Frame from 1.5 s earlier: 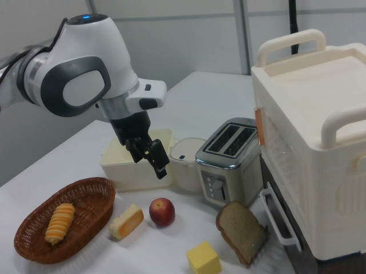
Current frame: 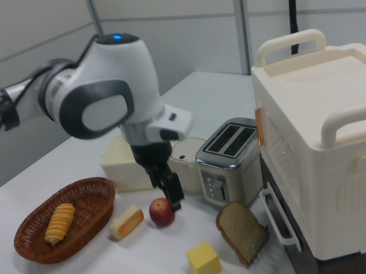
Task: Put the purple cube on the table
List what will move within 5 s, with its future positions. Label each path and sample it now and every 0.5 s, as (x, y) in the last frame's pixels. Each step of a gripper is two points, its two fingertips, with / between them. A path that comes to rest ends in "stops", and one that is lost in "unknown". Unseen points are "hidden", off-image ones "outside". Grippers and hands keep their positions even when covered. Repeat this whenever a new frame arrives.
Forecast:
gripper: (176, 209)/(159, 187) (218, 263)/(206, 228) outside/(226, 250) outside/(241, 259) outside outside outside outside outside outside outside/(223, 270)

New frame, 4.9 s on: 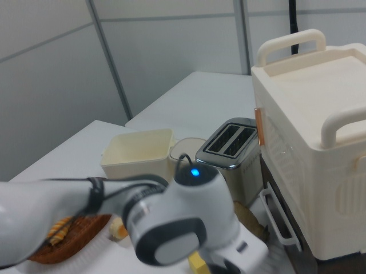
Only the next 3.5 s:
purple cube: hidden hidden (166, 237) (170, 241) (173, 245) stops
gripper: outside (179, 243)/(174, 229) (166, 234)/(159, 223) (168, 228)/(155, 211) (171, 183)/(158, 167) (157, 175)/(139, 163) (168, 170)/(147, 158) (165, 170)/(144, 158)

